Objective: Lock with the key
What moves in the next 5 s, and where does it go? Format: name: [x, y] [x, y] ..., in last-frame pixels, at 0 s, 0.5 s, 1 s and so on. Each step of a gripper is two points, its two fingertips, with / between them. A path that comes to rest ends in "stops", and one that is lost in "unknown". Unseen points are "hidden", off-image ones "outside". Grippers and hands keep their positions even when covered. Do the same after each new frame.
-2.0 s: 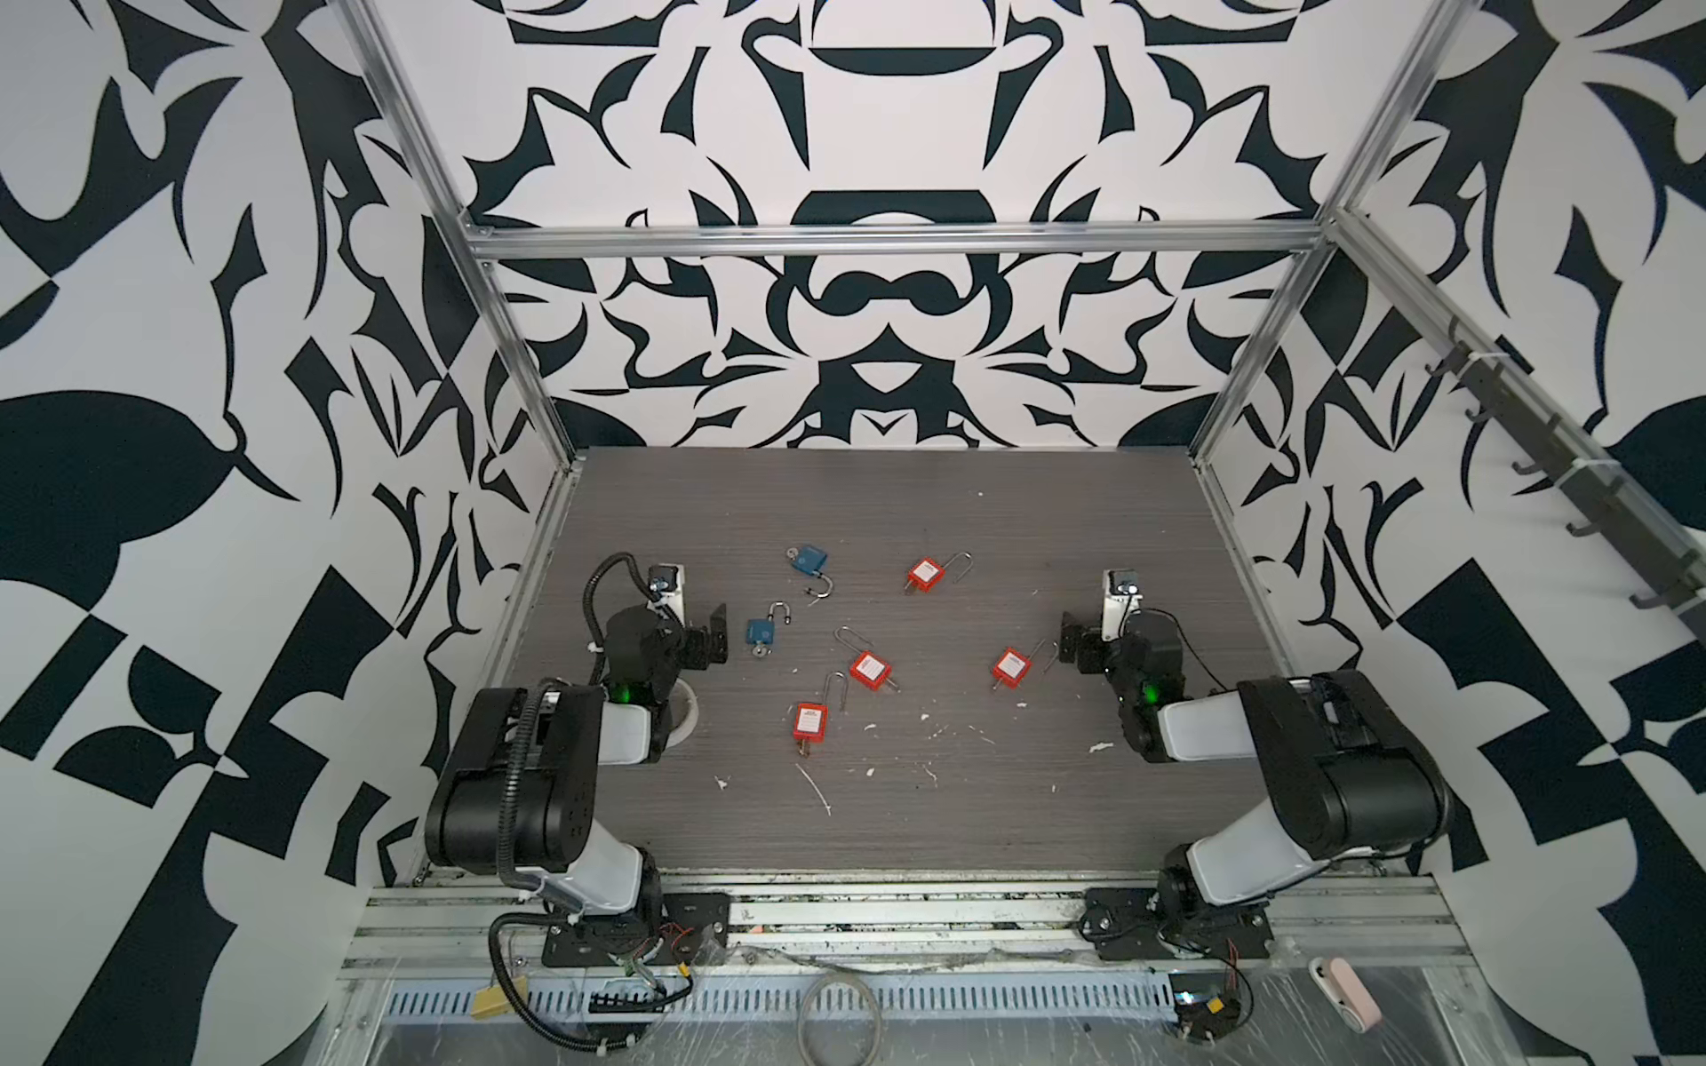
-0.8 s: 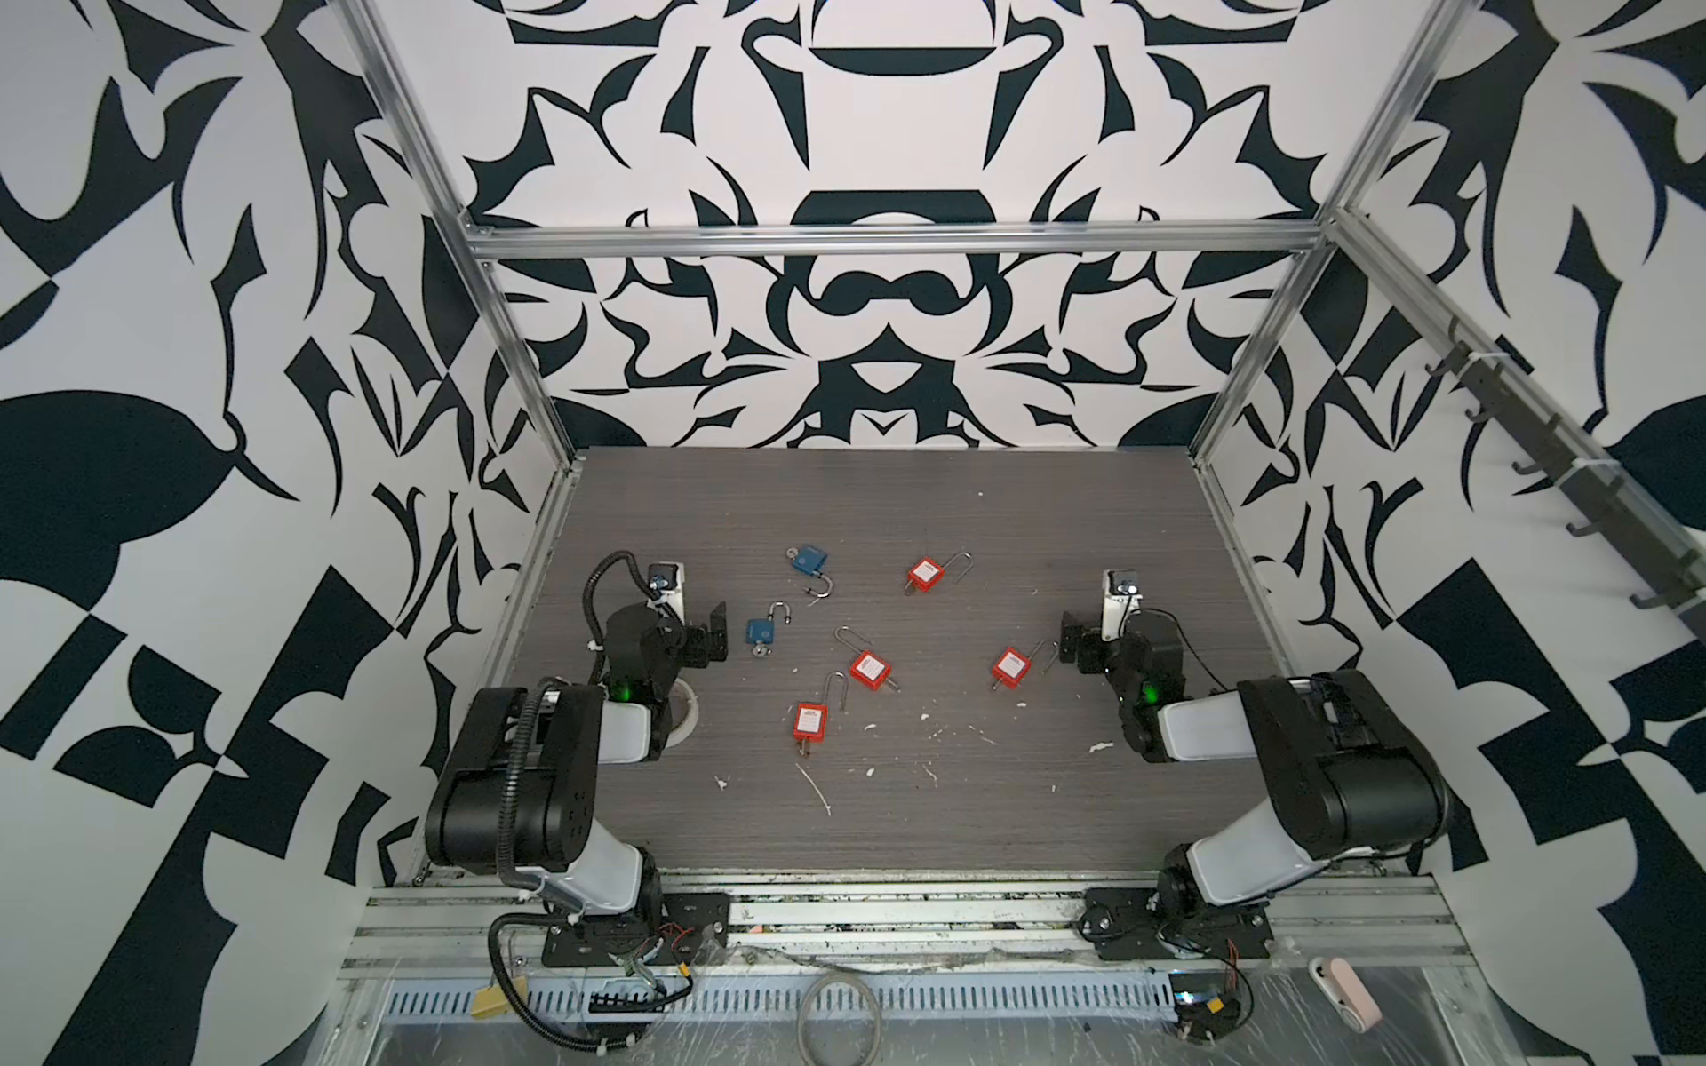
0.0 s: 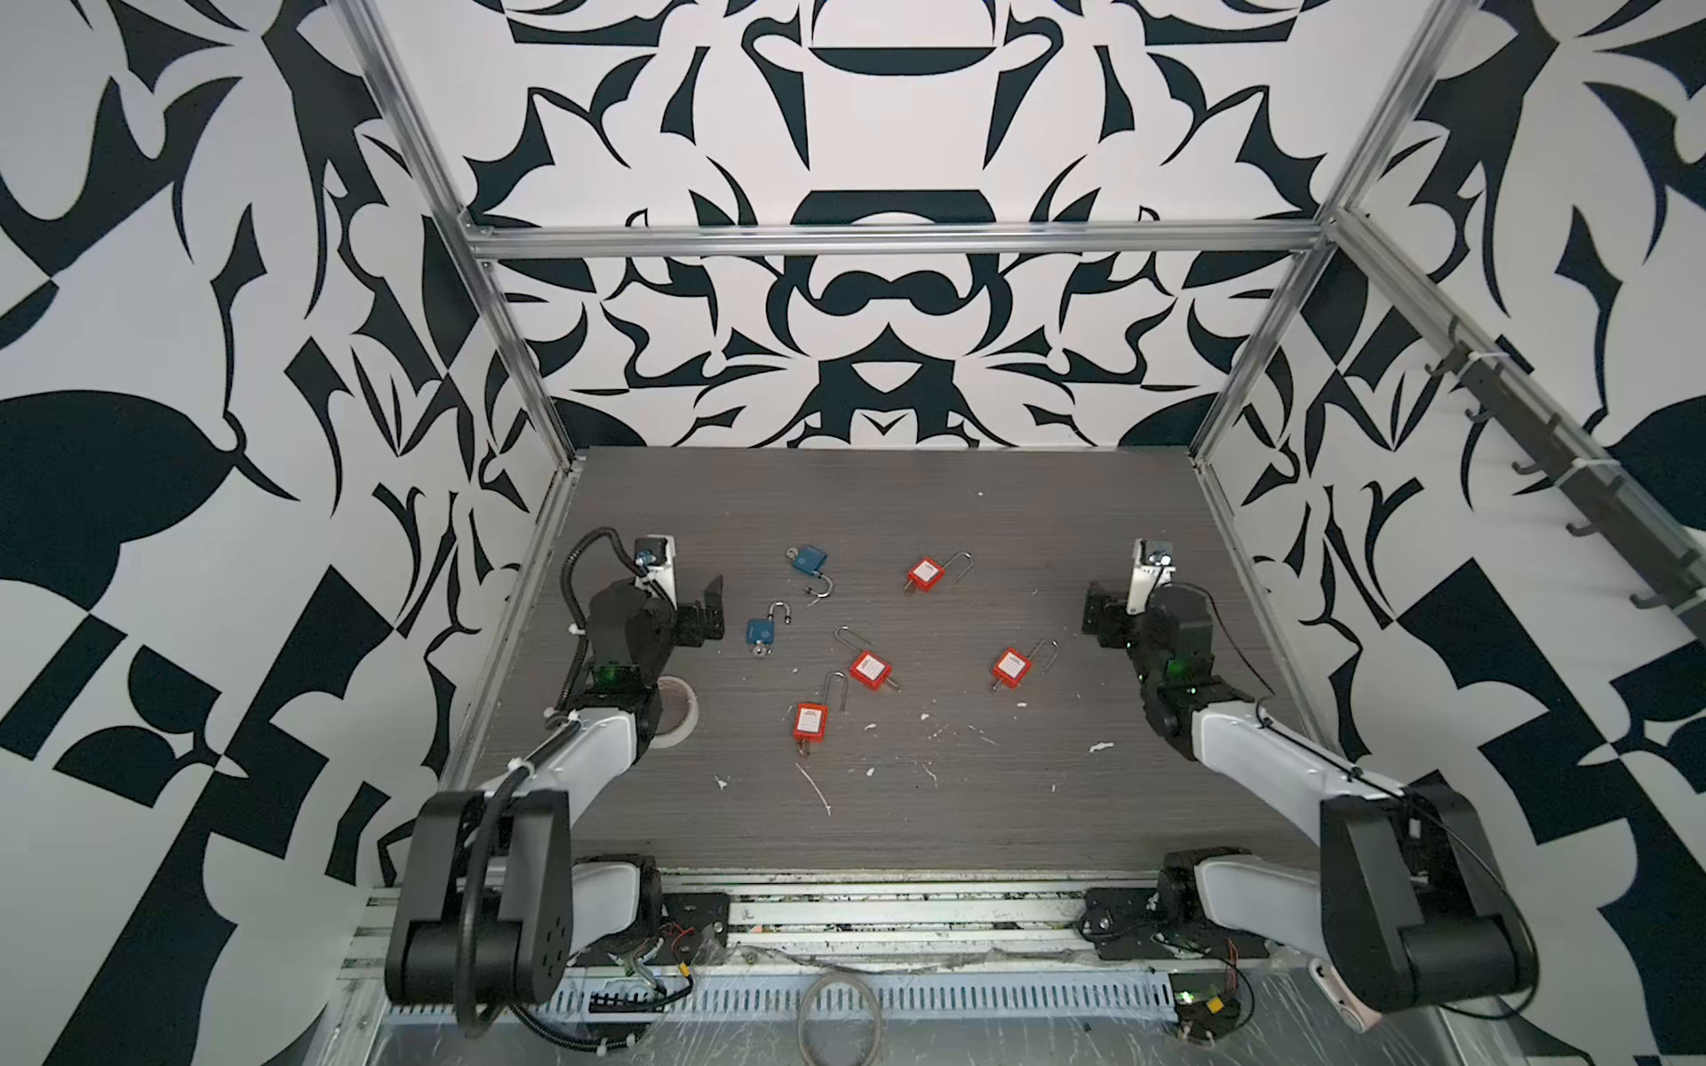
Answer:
robot's left gripper: [651, 575]/[718, 578] [697, 582]/[756, 578] [737, 613]/[796, 612] [742, 630]/[801, 627] [743, 627]/[802, 625] [744, 627]/[804, 625] [748, 629]/[807, 628] [749, 629]/[809, 629] [748, 630]/[809, 629] [749, 632]/[810, 632] [774, 611]/[829, 641]
robot's right gripper: [1096, 585]/[1160, 588] [1064, 628]/[1114, 654] [1007, 655]/[1059, 681] [990, 648]/[1040, 669] [993, 659]/[1034, 672] [995, 667]/[1027, 672] [992, 668]/[1030, 673] [994, 671]/[1022, 674] [964, 694]/[986, 685] [961, 697]/[981, 686] [946, 679]/[960, 659]

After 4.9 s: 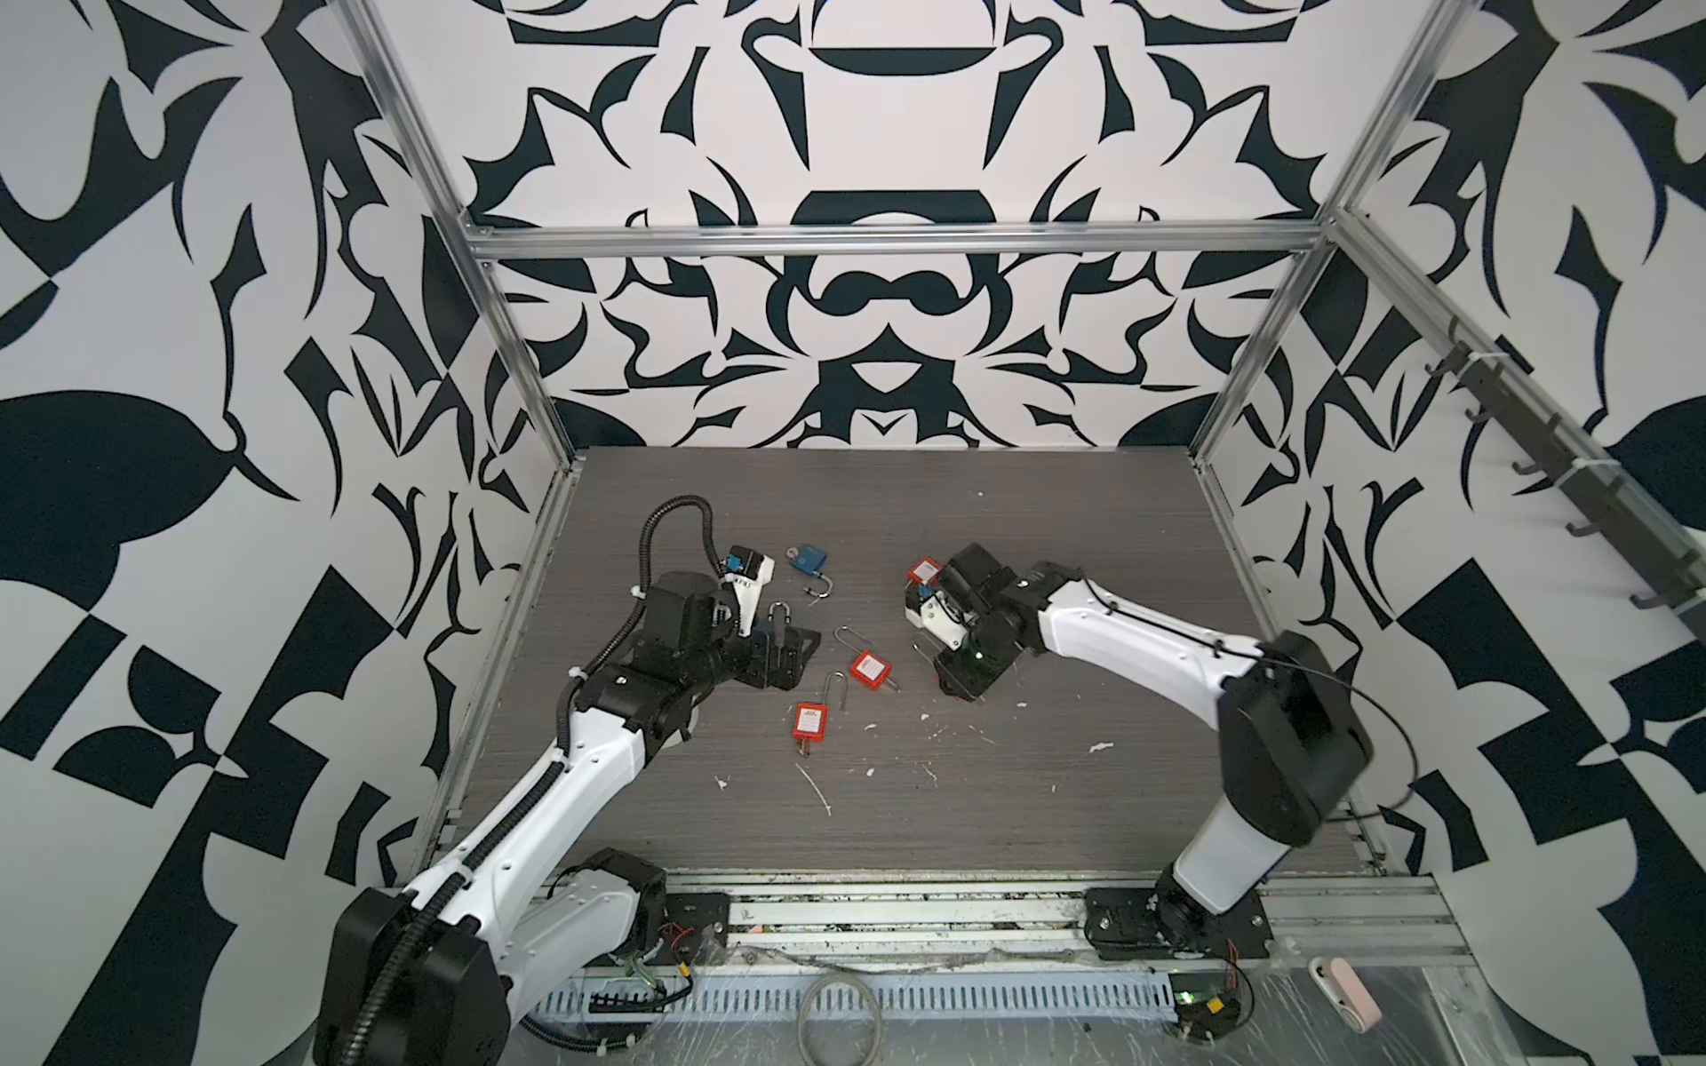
robot's left gripper: [760, 619]/[819, 638] [825, 608]/[858, 675] [879, 648]/[884, 694] [899, 662]/[903, 698] [902, 659]/[905, 685] [902, 674]/[902, 681] [903, 684]/[904, 687] [902, 696]/[902, 699] [907, 695]/[907, 698] [925, 695]/[925, 698] [952, 687]/[952, 690]
robot's right gripper: [946, 688]/[963, 672] [954, 689]/[959, 661] [955, 707]/[954, 677] [951, 712]/[949, 682] [946, 712]/[944, 681] [944, 710]/[942, 679] [944, 717]/[941, 663] [954, 719]/[951, 673] [956, 715]/[953, 695] [972, 711]/[969, 695] [983, 703]/[981, 687]

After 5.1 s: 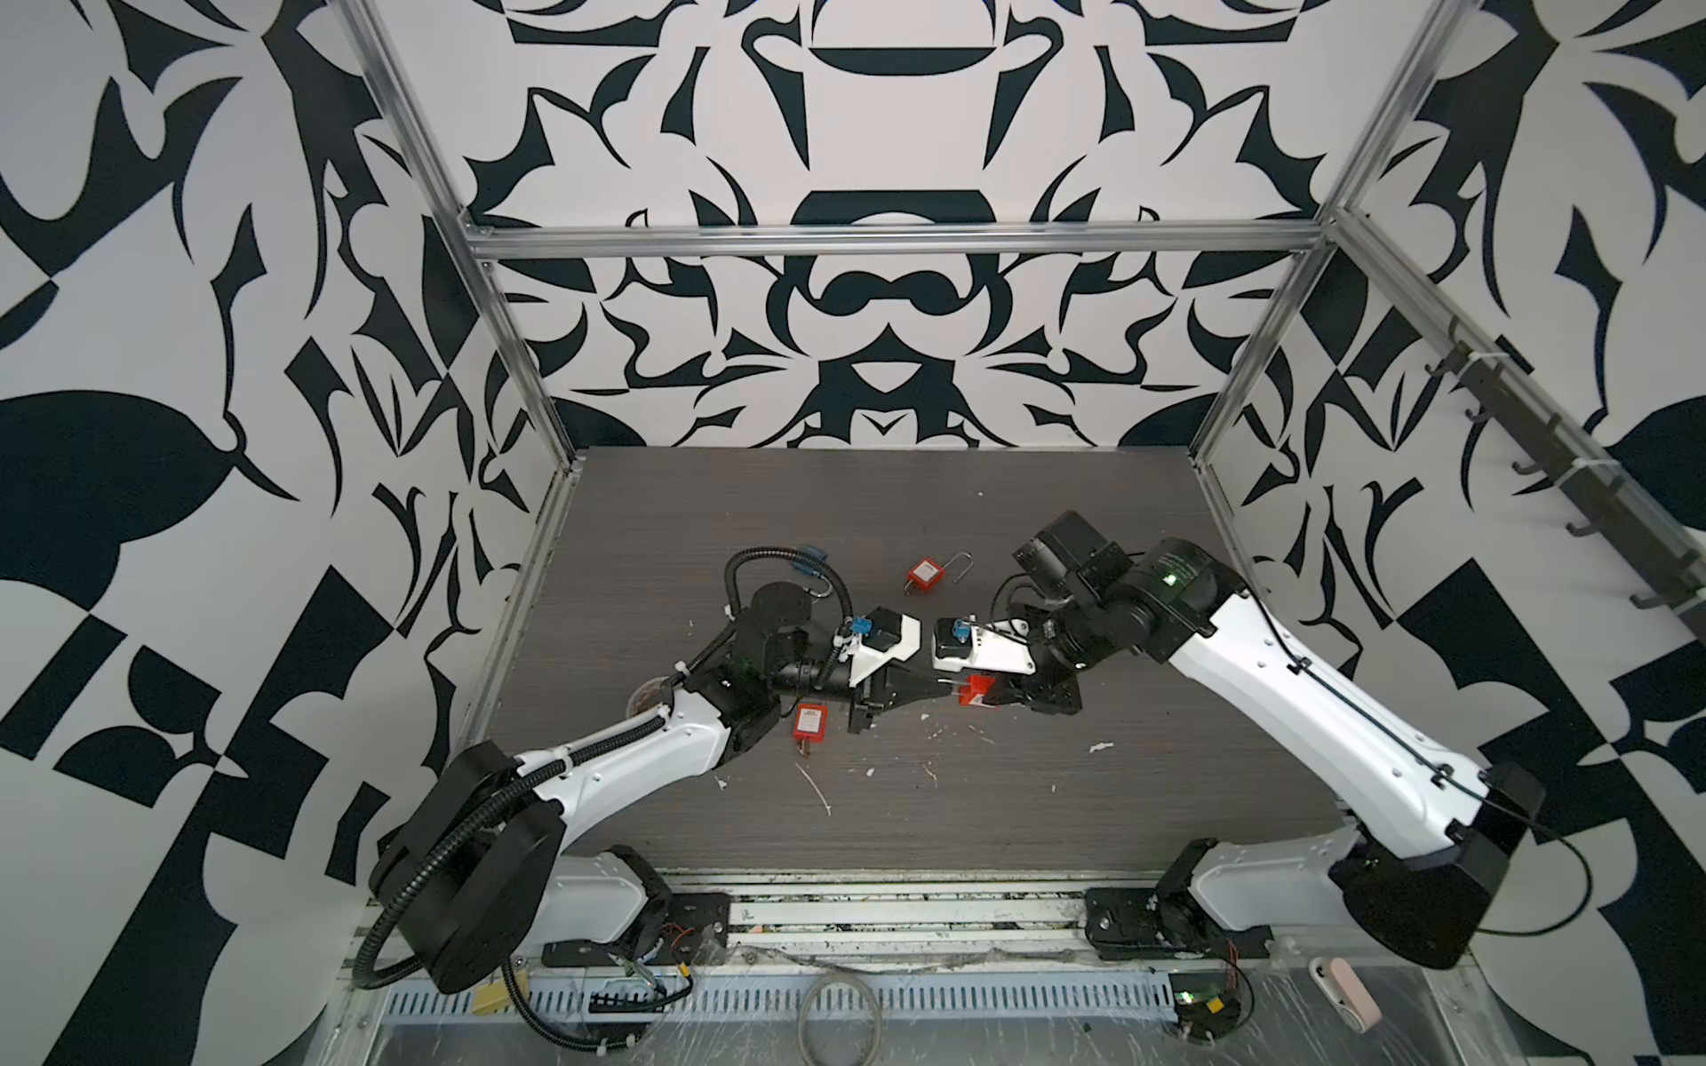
red padlock: [973, 688] [970, 677] [957, 669] [960, 669] [965, 669] [968, 669] [970, 677] [959, 679] [949, 663] [941, 634] [964, 673]
robot's left gripper: [952, 686]/[952, 689] [945, 672]/[945, 675] [923, 664]/[923, 667] [926, 664]/[927, 667] [932, 665]/[933, 668] [935, 664]/[935, 667] [937, 672]/[938, 675] [926, 668]/[926, 671] [896, 651]/[896, 655] [916, 626]/[916, 628] [959, 653]/[960, 655]
robot's right gripper: [983, 701]/[981, 685] [973, 699]/[968, 657] [1021, 691]/[1025, 638] [999, 690]/[1001, 651] [997, 683]/[1002, 644] [1017, 696]/[1018, 659] [1003, 690]/[1003, 680] [999, 688]/[998, 686] [1014, 696]/[1014, 695] [1031, 648]/[1031, 647] [1064, 650]/[1065, 650]

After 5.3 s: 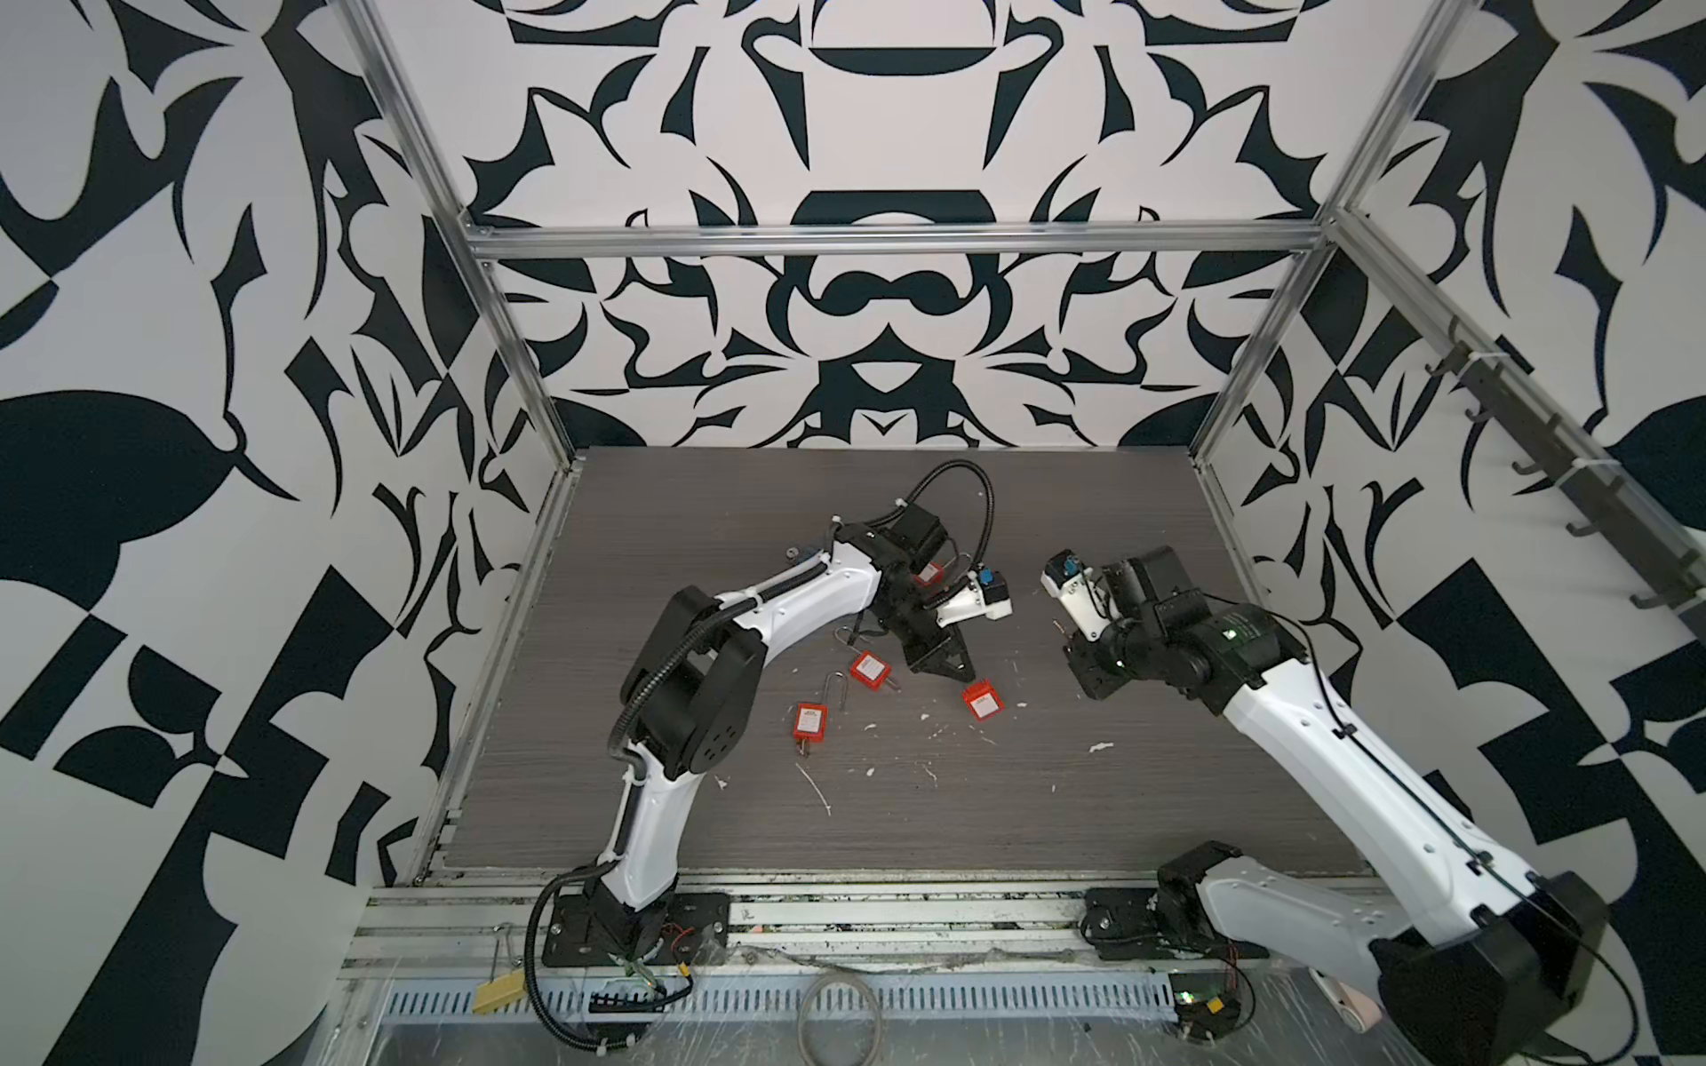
red padlock: [978, 696] [994, 709] [1013, 698] stops
robot's left gripper: [971, 677]/[971, 678] [989, 687]/[989, 689] [1008, 673]/[1010, 678] [1007, 664]/[1012, 676] [994, 615]/[1004, 635] [909, 613]/[925, 633] [881, 651]/[898, 668] [879, 652]/[896, 670] [877, 654]/[895, 672] [870, 655]/[890, 675] [803, 621]/[828, 635]
robot's right gripper: [1073, 649]/[1074, 648] [1085, 657]/[1086, 657] [1087, 662]/[1088, 662] [1090, 668]/[1091, 668] [1083, 684]/[1084, 684] [1061, 703]/[1062, 703] [1048, 721]/[1048, 721] [1035, 720]/[1036, 720] [1038, 717]/[1047, 717] [1049, 704]/[1078, 703] [960, 677]/[1010, 655]

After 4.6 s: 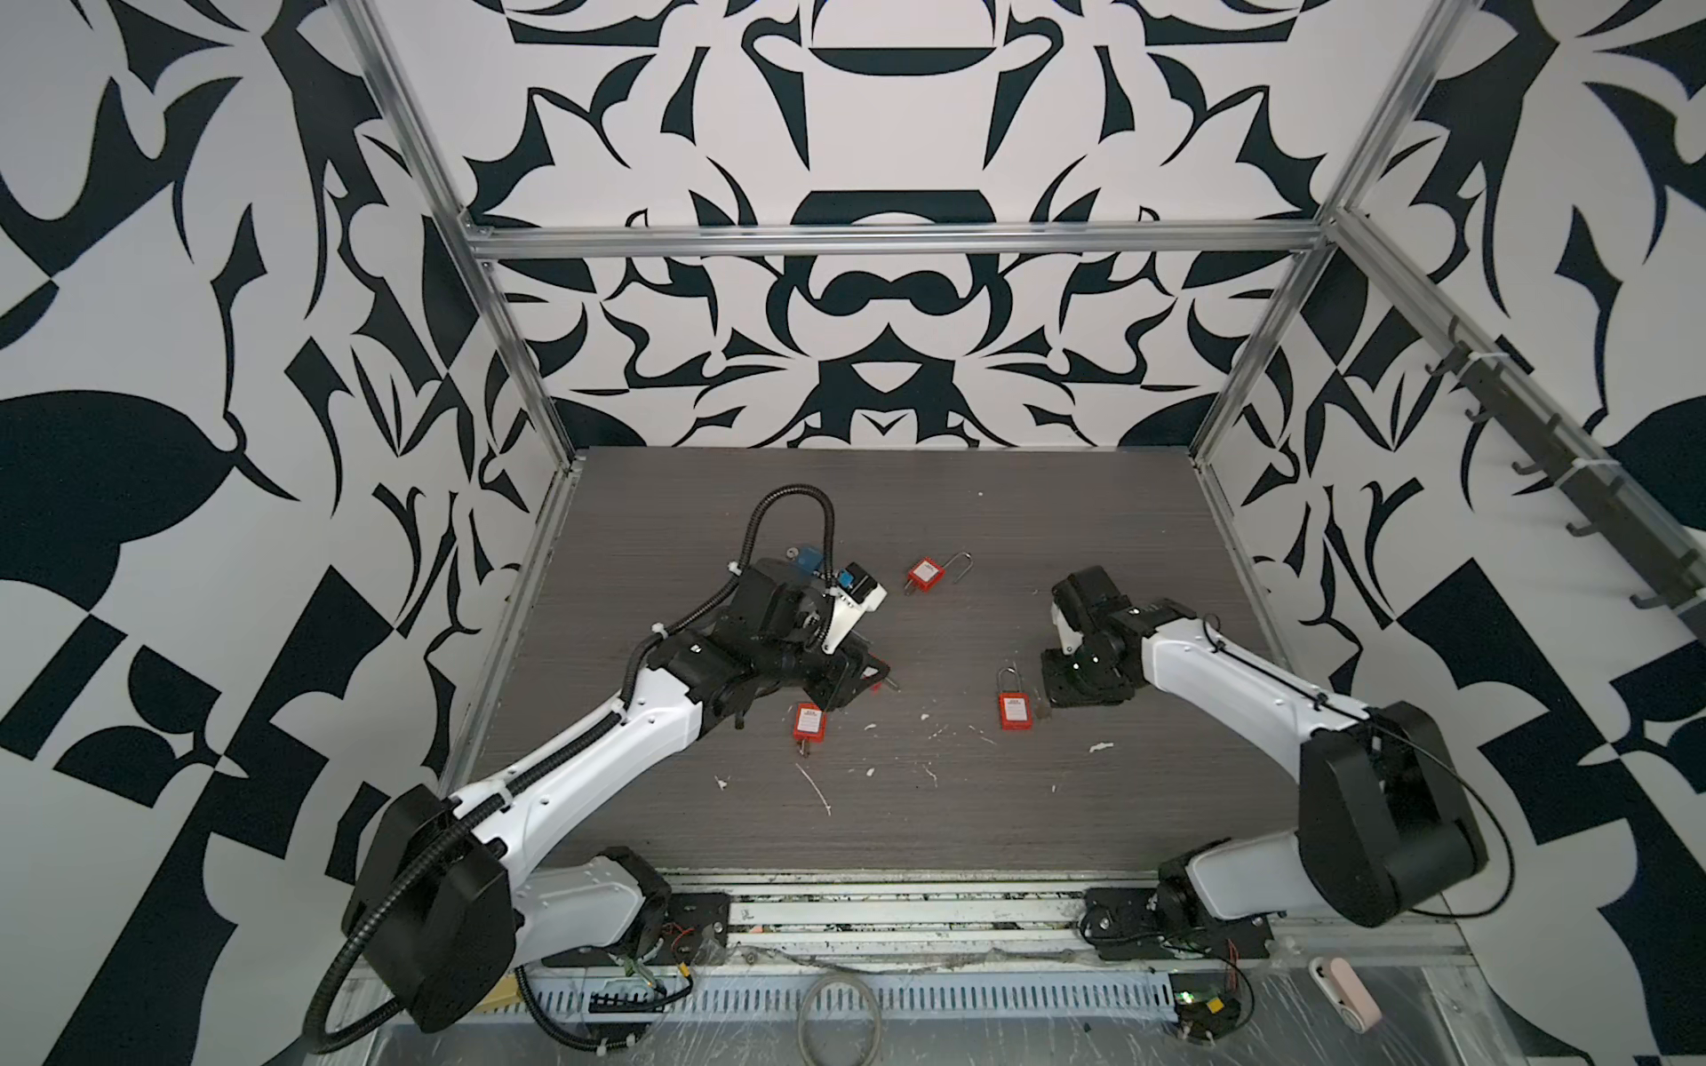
red padlock: [869, 669] [869, 669] hidden hidden hidden hidden hidden [941, 704] [953, 706] [965, 708] [971, 710]
robot's left gripper: [865, 650]/[886, 670] [793, 620]/[818, 632] [781, 631]/[810, 643] [764, 635]/[801, 647] [763, 638]/[800, 650] [812, 625]/[837, 654] [872, 664]/[878, 708] [884, 684]/[885, 708] [890, 700]/[890, 703] [916, 700]/[916, 703] [922, 703]/[922, 706]
robot's right gripper: [1050, 694]/[1079, 692] [933, 677]/[982, 650] [876, 681]/[917, 648] [862, 682]/[891, 655] [866, 680]/[882, 664] [906, 692]/[912, 667] [939, 721]/[940, 692] [939, 726]/[939, 696] [942, 733]/[942, 697] [971, 727]/[973, 678] [974, 727]/[974, 710]

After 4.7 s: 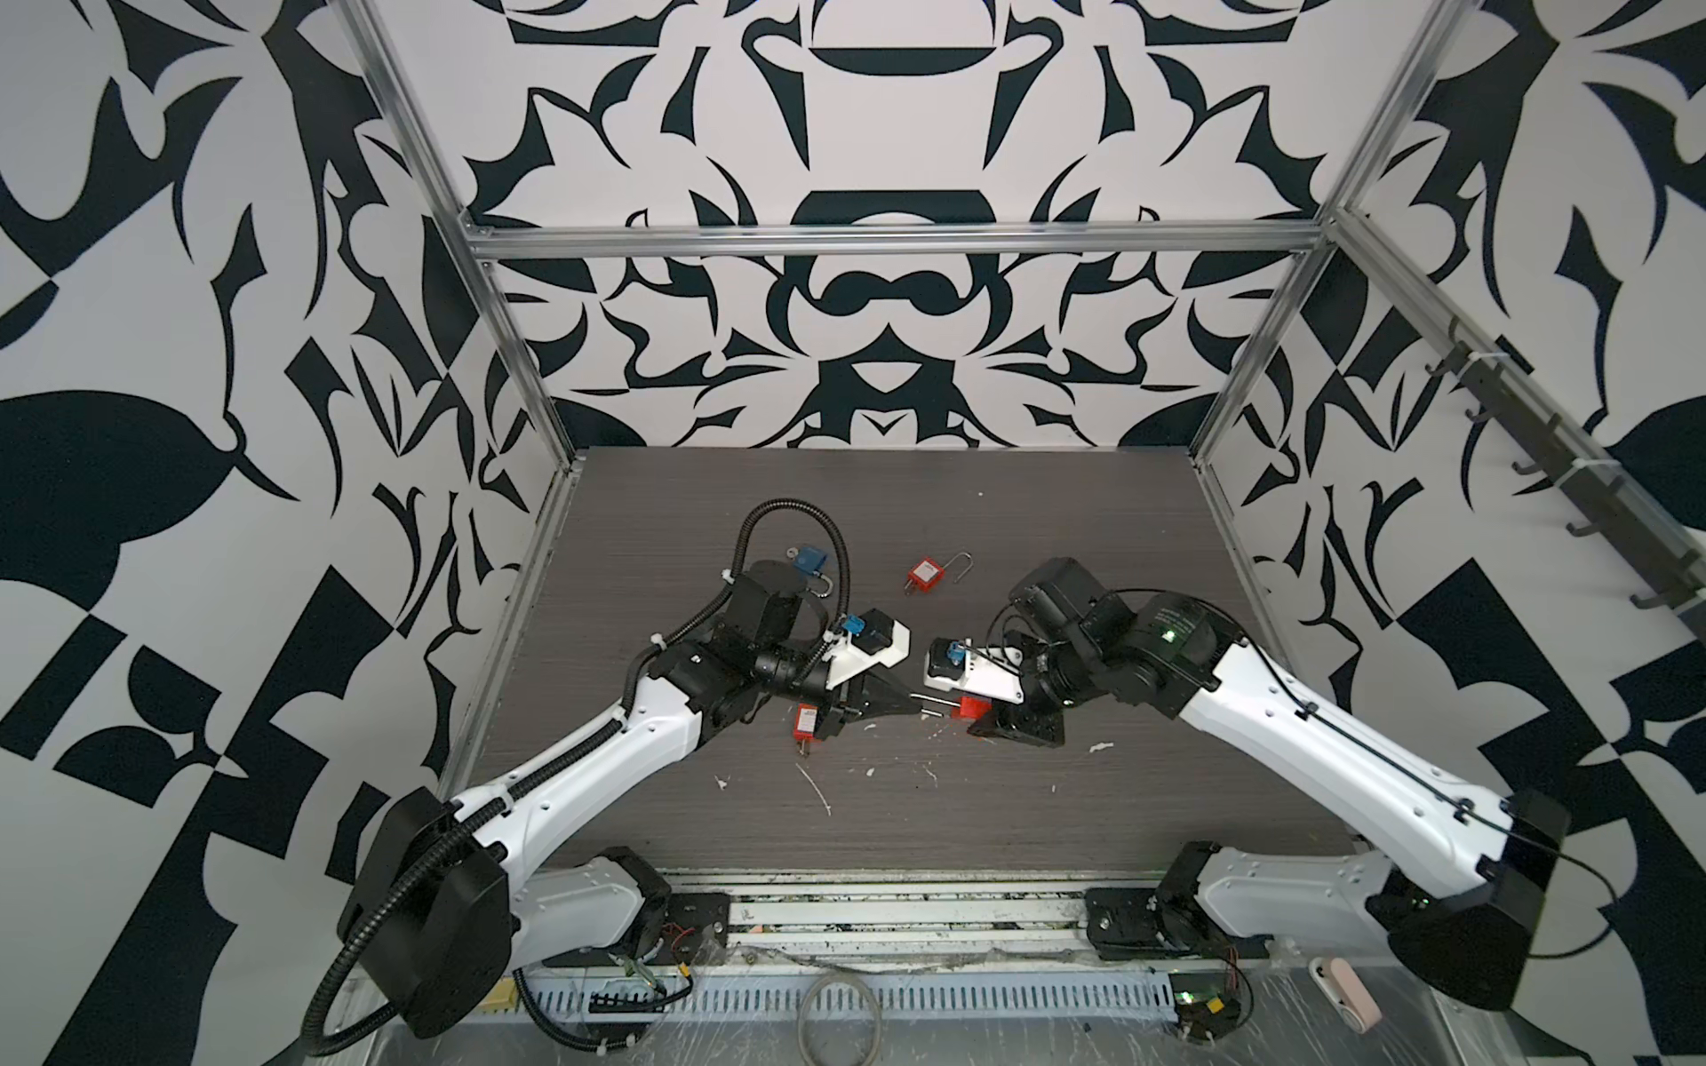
red padlock: [970, 709] [971, 711] [973, 714] [968, 713] [960, 709] [962, 711] [964, 703] [965, 703] [965, 711] [959, 704] [938, 688]
robot's right gripper: [972, 730]/[972, 693] [978, 736]/[977, 719] [977, 737]/[976, 721] [969, 734]/[968, 704] [1004, 730]/[1005, 685] [995, 730]/[997, 691] [998, 717]/[1004, 674] [1013, 739]/[1015, 704] [1003, 727]/[1003, 711] [994, 719]/[994, 717] [977, 707]/[977, 706]

